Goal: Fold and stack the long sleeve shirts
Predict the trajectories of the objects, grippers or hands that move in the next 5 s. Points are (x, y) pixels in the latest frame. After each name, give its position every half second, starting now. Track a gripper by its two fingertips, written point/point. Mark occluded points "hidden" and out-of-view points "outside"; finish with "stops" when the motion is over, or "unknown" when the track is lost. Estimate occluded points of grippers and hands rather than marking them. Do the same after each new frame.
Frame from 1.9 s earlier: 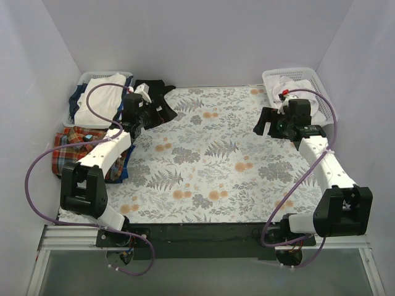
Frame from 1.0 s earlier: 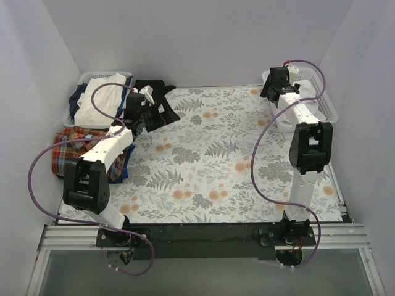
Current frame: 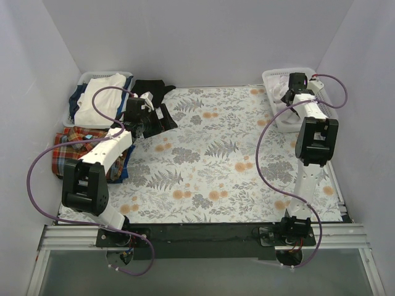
white long sleeve shirt: (298, 100) (298, 100) (292, 93) (282, 85) (259, 86) (213, 107) (207, 164) (208, 168) stops
robot's left gripper: (160, 132)/(177, 126) (160, 133)/(177, 127) (160, 135)/(177, 128) (160, 134)/(177, 127) (153, 132)/(171, 124) (129, 129)/(147, 117) (131, 133)/(149, 121) (147, 148)/(164, 138) (152, 145)/(169, 135) (169, 151)/(186, 145) (178, 144)/(191, 141)
robot's right gripper: (290, 104)/(302, 114) (290, 114)/(290, 114) (282, 92)/(282, 92) (268, 58)/(268, 58) (235, 34)/(235, 34) (222, 32)/(222, 32) (251, 134)/(251, 134) (246, 140)/(264, 143) (206, 158)/(224, 151) (209, 161)/(226, 154) (227, 155)/(246, 154)

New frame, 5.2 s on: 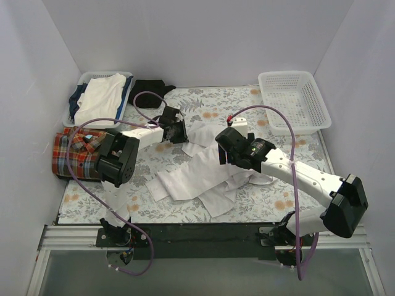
white long sleeve shirt: (209, 170) (205, 168) (199, 167) (197, 165) (197, 165) (197, 158) (203, 143) (215, 119) (203, 149) (205, 150) (207, 149)
robot's left gripper: (186, 142)/(188, 141) (173, 142)/(174, 142) (152, 150)/(153, 149) (153, 148)/(154, 147) (154, 146)/(155, 145) (154, 146)/(155, 145) (154, 126)/(155, 126) (150, 98)/(152, 97) (164, 78)/(165, 77) (200, 91)/(216, 88) (155, 131)/(175, 127)
robot's right gripper: (226, 156)/(245, 154) (222, 157)/(240, 153) (174, 183)/(185, 168) (165, 199)/(171, 184) (170, 196)/(170, 196) (211, 132)/(211, 132) (248, 57)/(248, 57) (328, 14)/(328, 14) (307, 97)/(307, 97) (305, 122)/(305, 122) (290, 123)/(290, 123)

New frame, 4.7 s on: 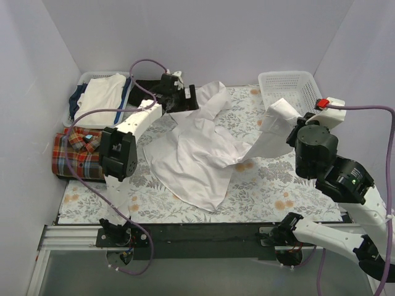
white long sleeve shirt: (207, 149) (207, 148) (207, 148) (208, 146) (195, 138) (194, 139) (196, 135) (200, 129) (205, 124) (213, 118) (210, 127)
robot's left gripper: (180, 110)/(199, 107) (152, 142)/(169, 138) (149, 157)/(159, 154) (156, 138)/(157, 138) (137, 95)/(155, 88) (134, 127)/(153, 120) (130, 167)/(149, 159) (138, 172)/(155, 163) (150, 161)/(151, 161) (132, 136)/(135, 135) (125, 150)/(145, 144)
robot's right gripper: (299, 121)/(299, 121) (286, 122)/(286, 122) (280, 124)/(280, 124) (280, 125)/(280, 125) (268, 131)/(268, 131) (259, 133)/(259, 133) (262, 123)/(262, 123) (284, 108)/(284, 108) (296, 98)/(296, 98) (318, 85)/(318, 85) (270, 100)/(270, 100)

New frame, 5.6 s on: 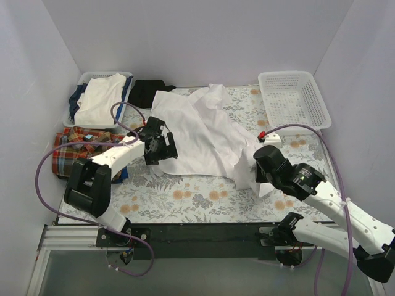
white long sleeve shirt: (205, 139) (204, 145) (193, 146) (193, 146) (193, 146) (193, 146) (197, 145) (203, 143) stops
robot's left gripper: (158, 163)/(175, 157) (148, 168)/(164, 163) (129, 171)/(145, 165) (133, 163)/(150, 156) (137, 161)/(153, 154) (137, 161)/(154, 155) (137, 163)/(154, 157) (138, 169)/(154, 164) (142, 148)/(158, 142) (153, 142)/(170, 137) (150, 139)/(167, 134)
robot's right gripper: (258, 170)/(258, 170) (237, 202)/(237, 202) (218, 198)/(229, 189) (242, 154)/(255, 153) (242, 143)/(253, 143) (239, 151)/(250, 151) (248, 143)/(248, 143) (274, 130)/(274, 130) (272, 144)/(285, 146) (236, 140)/(248, 140) (224, 130)/(234, 130)

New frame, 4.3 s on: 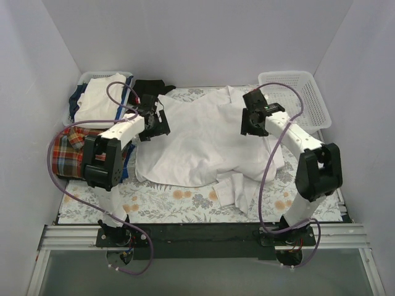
white long sleeve shirt: (206, 142) (206, 142) (206, 142) (206, 141) (206, 141) (203, 139) (202, 137) stops
robot's left gripper: (150, 140)/(167, 134) (151, 138)/(168, 134) (147, 137)/(165, 132) (145, 139)/(163, 133) (146, 142)/(164, 136) (138, 147)/(156, 140) (141, 138)/(159, 131) (135, 149)/(155, 141) (135, 174)/(155, 165) (134, 176)/(153, 168) (132, 175)/(152, 167)
robot's right gripper: (246, 134)/(259, 135) (227, 136)/(238, 136) (220, 117)/(231, 116) (236, 101)/(250, 100) (243, 152)/(256, 152) (232, 138)/(244, 138) (245, 125)/(256, 126) (244, 142)/(258, 142) (246, 183)/(260, 183) (246, 181)/(246, 181) (247, 151)/(247, 151)

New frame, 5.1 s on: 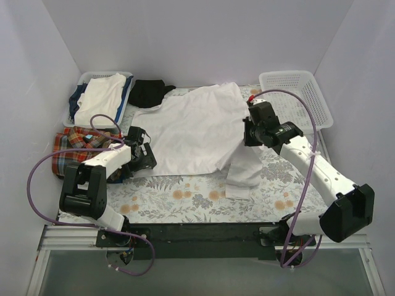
robot's right gripper: (246, 140)/(246, 140) (221, 118)/(235, 116) (237, 171)/(254, 168) (238, 182)/(242, 181) (225, 144)/(225, 144) (197, 112)/(209, 109) (234, 135)/(247, 132) (235, 142)/(247, 140) (237, 139)/(237, 139) (257, 146)/(257, 146) (265, 155)/(265, 155)

